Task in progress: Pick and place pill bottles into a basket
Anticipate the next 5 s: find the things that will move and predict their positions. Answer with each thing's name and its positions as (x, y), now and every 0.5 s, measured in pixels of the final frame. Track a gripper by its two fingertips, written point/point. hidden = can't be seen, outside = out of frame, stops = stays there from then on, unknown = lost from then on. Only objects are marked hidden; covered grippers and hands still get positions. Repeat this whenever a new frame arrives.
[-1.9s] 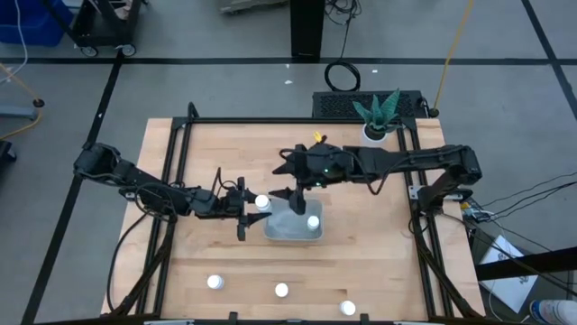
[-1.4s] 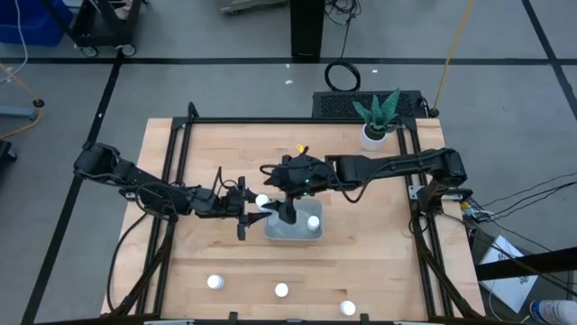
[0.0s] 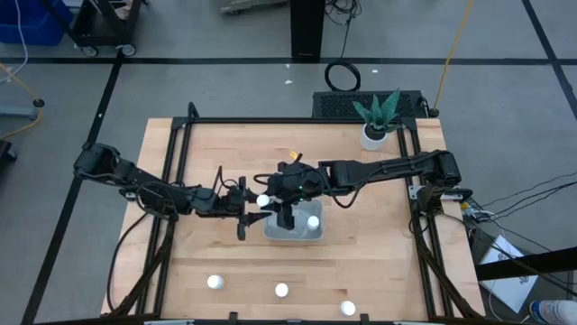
white pill bottle: (264, 203) (271, 201) (275, 210) stops
robot's left gripper: (271, 201)/(272, 212) (268, 204)/(269, 223) (249, 200)/(249, 221) (236, 191)/(236, 211) (236, 189)/(237, 210) (236, 190)/(237, 210) (236, 190)/(237, 210) (236, 191)/(237, 212) (236, 192)/(237, 212) (237, 193)/(237, 213) (237, 209)/(235, 229)
robot's right gripper: (262, 205)/(262, 197) (269, 202)/(270, 193) (273, 213)/(274, 204) (276, 211)/(278, 203) (273, 213)/(275, 205) (273, 213)/(276, 206) (273, 211)/(276, 204) (272, 215)/(275, 204) (269, 215)/(273, 201) (270, 226)/(271, 210) (278, 253)/(277, 235)

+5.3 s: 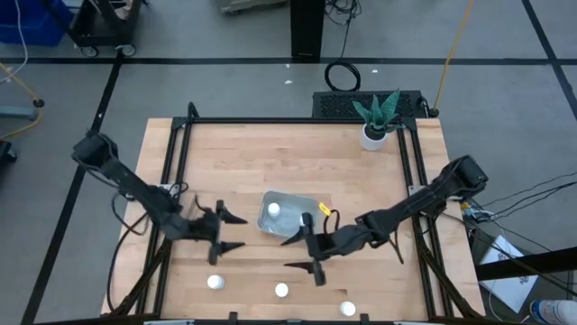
white pill bottle: (281, 290) (281, 290) (281, 290) hidden hidden hidden hidden hidden (282, 218) (285, 198) (285, 200)
robot's left gripper: (248, 223)/(246, 244) (272, 252)/(269, 275) (284, 273)/(280, 297) (287, 279)/(282, 302) (287, 279)/(283, 301) (286, 282)/(283, 299) (286, 284)/(284, 295) (281, 257)/(280, 269) (286, 207)/(286, 218) (290, 189)/(291, 200) (289, 195)/(290, 206)
robot's right gripper: (283, 264)/(281, 246) (316, 290)/(310, 271) (352, 265)/(346, 247) stops

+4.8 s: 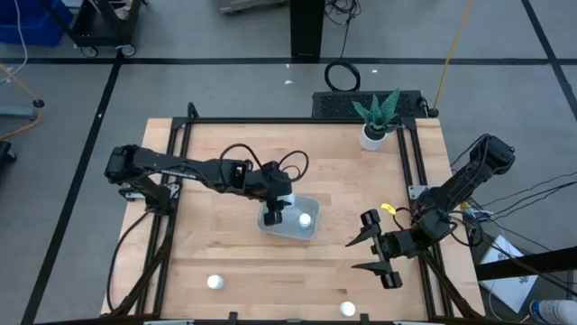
white pill bottle: (286, 199) (285, 203) (288, 206) (291, 208) stops
robot's left gripper: (290, 191)/(291, 201) (288, 196)/(289, 206) (291, 201)/(292, 210) (293, 203)/(294, 213) (293, 201)/(295, 213) (293, 200)/(295, 214) (294, 195)/(296, 212) (292, 205)/(291, 224) (266, 238)/(263, 259) (232, 251)/(232, 273) (208, 260)/(209, 281)

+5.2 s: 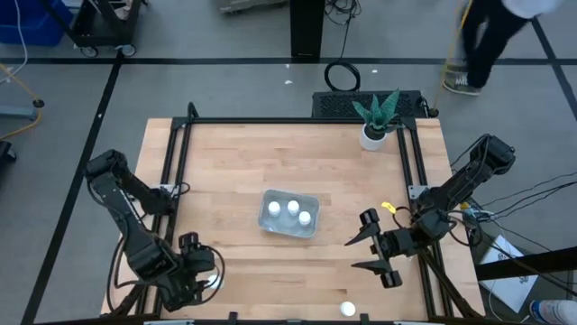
white pill bottle: (215, 282) (215, 282) (215, 282) (215, 282) (215, 282) (215, 283) (215, 283) (220, 282) (227, 277) (229, 263) (235, 237)
robot's left gripper: (208, 259)/(210, 281) (208, 260)/(210, 282) (210, 261)/(213, 283) (211, 266)/(213, 288) (211, 267)/(214, 288) (214, 272)/(217, 292) (215, 274)/(217, 289) (220, 273)/(221, 287) (229, 268)/(230, 280) (233, 258)/(233, 271) (233, 230)/(232, 243)

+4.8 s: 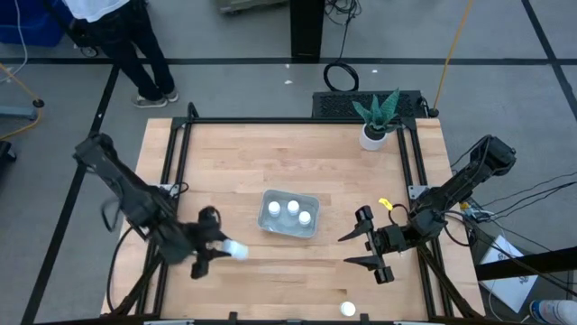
white pill bottle: (234, 249) (236, 218) (255, 204) (271, 201) (278, 208) hidden hidden hidden hidden hidden hidden
robot's left gripper: (233, 242)/(233, 253) (234, 210)/(233, 221) (251, 194)/(250, 206) (269, 191)/(269, 202) (278, 202)/(278, 212) (281, 210)/(281, 220) (283, 217)/(282, 228) stops

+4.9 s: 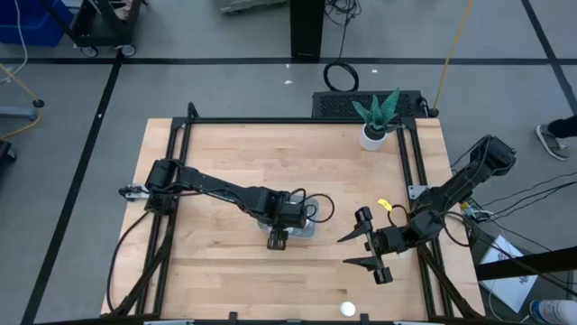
robot's left gripper: (287, 216)/(286, 231) (282, 215)/(280, 229) (285, 205)/(284, 221) (277, 249)/(272, 267) (267, 268)/(262, 285) (246, 268)/(239, 286) (247, 263)/(241, 281) stops
robot's right gripper: (343, 260)/(338, 242) (343, 260)/(338, 242) (342, 260)/(337, 243) (344, 269)/(340, 252) (335, 285)/(333, 267) (340, 306)/(341, 287) (343, 308)/(347, 287) (343, 308)/(350, 290) (344, 314)/(351, 297) (343, 317)/(350, 299) (345, 319)/(351, 302)

